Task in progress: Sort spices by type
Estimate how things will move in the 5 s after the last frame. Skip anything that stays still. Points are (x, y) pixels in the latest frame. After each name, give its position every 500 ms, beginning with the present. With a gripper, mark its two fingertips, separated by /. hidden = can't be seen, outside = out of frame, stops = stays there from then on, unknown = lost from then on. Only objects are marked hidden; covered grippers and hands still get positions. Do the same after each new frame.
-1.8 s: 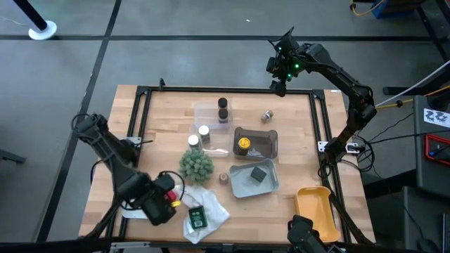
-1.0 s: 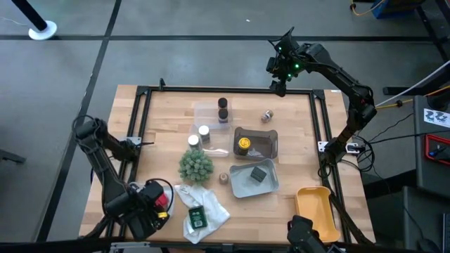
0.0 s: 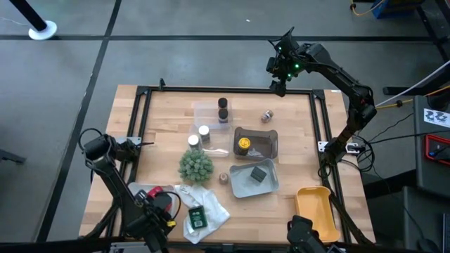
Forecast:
robot's left gripper: (157, 203)/(165, 211) (158, 205)/(166, 214) (156, 206)/(164, 215) (164, 212)/(173, 220) (183, 203)/(191, 212) (196, 197)/(200, 208) (193, 197)/(195, 209) (193, 198)/(194, 210) (196, 200)/(197, 212) (199, 201)/(200, 212) (200, 205)/(201, 215)
robot's right gripper: (270, 88)/(273, 77) (270, 88)/(273, 77) (270, 88)/(273, 77) (270, 88)/(273, 77) (270, 88)/(273, 77) (269, 89)/(272, 79) (268, 90)/(271, 80) (265, 93)/(267, 83) (256, 108)/(255, 97) (250, 128)/(247, 116) (249, 138)/(245, 126)

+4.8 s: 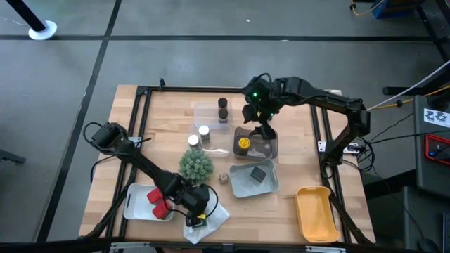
robot's left gripper: (199, 201)/(201, 213) (198, 205)/(199, 216) (199, 205)/(200, 214) (199, 208)/(200, 210) (199, 209)/(199, 209) (200, 209)/(200, 209) (199, 205)/(199, 205) (213, 189)/(213, 189) (222, 176)/(222, 181) (219, 175)/(218, 180) (208, 171)/(207, 176)
robot's right gripper: (249, 136)/(245, 124) (249, 137)/(245, 125) (249, 138)/(245, 126) (249, 138)/(244, 126) (249, 138)/(244, 126) (249, 138)/(244, 126) (250, 138)/(245, 126) (259, 137)/(255, 125) (271, 134)/(267, 121) (269, 128)/(268, 115) (251, 151)/(248, 138)

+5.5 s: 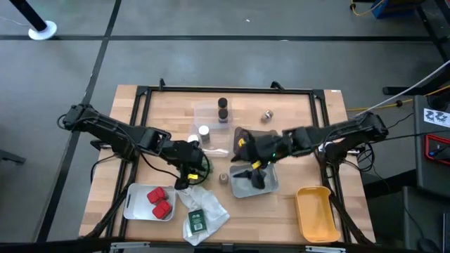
robot's left gripper: (205, 171)/(204, 176) (200, 178)/(199, 183) (198, 186)/(197, 191) (199, 195)/(198, 200) (202, 201)/(201, 206) (203, 201)/(202, 206) (199, 201)/(198, 206) (192, 213)/(191, 219) (193, 212)/(193, 217) (187, 213)/(186, 218) (187, 219)/(186, 225)
robot's right gripper: (233, 178)/(231, 164) (225, 219)/(223, 204) (223, 218)/(222, 203) (216, 231)/(216, 218) (210, 229)/(210, 227) (205, 226)/(205, 226) (206, 231)/(206, 231) (207, 227)/(207, 227) (209, 226)/(209, 225) (208, 222)/(208, 222) (207, 216)/(207, 216)

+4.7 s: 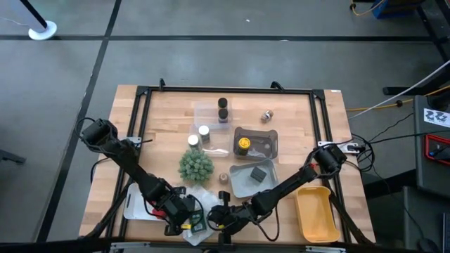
green spice tin: (197, 221) (197, 221) (200, 221) (204, 221) (208, 221) (212, 222) stops
robot's left gripper: (185, 215)/(184, 220) (187, 219)/(186, 224) (193, 217)/(192, 222) (200, 215)/(199, 220) (206, 215)/(205, 221) (211, 218)/(209, 223) (211, 218)/(208, 223) (212, 215)/(208, 222) (213, 212)/(207, 224) (215, 209)/(210, 221) (212, 206)/(206, 218)
robot's right gripper: (208, 218)/(208, 218) (206, 215)/(206, 215) (206, 217)/(206, 217) (210, 216)/(210, 216) (215, 216)/(215, 216) stops

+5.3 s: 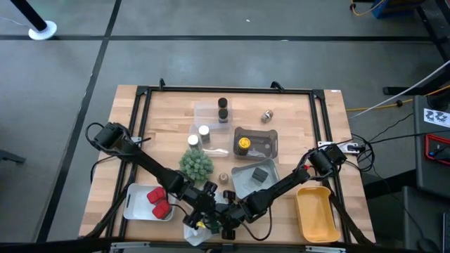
green spice tin: (212, 223) (213, 225) (213, 226) (214, 227) (216, 224) (220, 217) (220, 208) (218, 206) stops
robot's left gripper: (216, 206)/(209, 217) (216, 210)/(209, 220) (213, 216)/(207, 223) (212, 216)/(208, 220) (212, 214)/(209, 220) (216, 209)/(214, 215) (216, 202)/(214, 209) (209, 199)/(208, 205) (209, 199)/(208, 205) (211, 200)/(211, 206) (214, 202)/(214, 208)
robot's right gripper: (217, 216)/(217, 216) (216, 216)/(216, 216) (216, 216)/(216, 216) (216, 218)/(216, 218) (222, 210)/(222, 210) (224, 204)/(224, 204) (228, 206)/(228, 206) (228, 213)/(229, 210) (218, 210)/(221, 199) (217, 207)/(220, 195) (218, 211)/(220, 199)

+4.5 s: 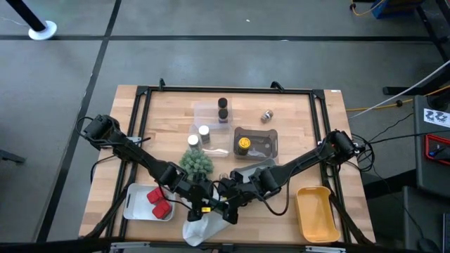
green spice tin: (218, 205) (218, 204) (218, 203) (219, 203) (223, 202) (235, 199) (246, 199) (247, 196) (248, 194) (245, 194) (242, 194)
robot's left gripper: (211, 200)/(211, 206) (214, 202)/(214, 208) (214, 200)/(214, 207) (211, 204)/(209, 214) (211, 204)/(208, 215) (226, 201)/(221, 212) (237, 186)/(234, 198) (241, 186)/(237, 199) (243, 186)/(238, 198) stops
robot's right gripper: (217, 207)/(220, 195) (218, 211)/(220, 199) (219, 208)/(220, 202) (219, 208)/(220, 202) (224, 209)/(225, 203) (235, 201)/(236, 194) (252, 202)/(254, 195) (251, 199)/(253, 193) (246, 199)/(249, 193) (243, 199)/(245, 192) (240, 198)/(243, 191)

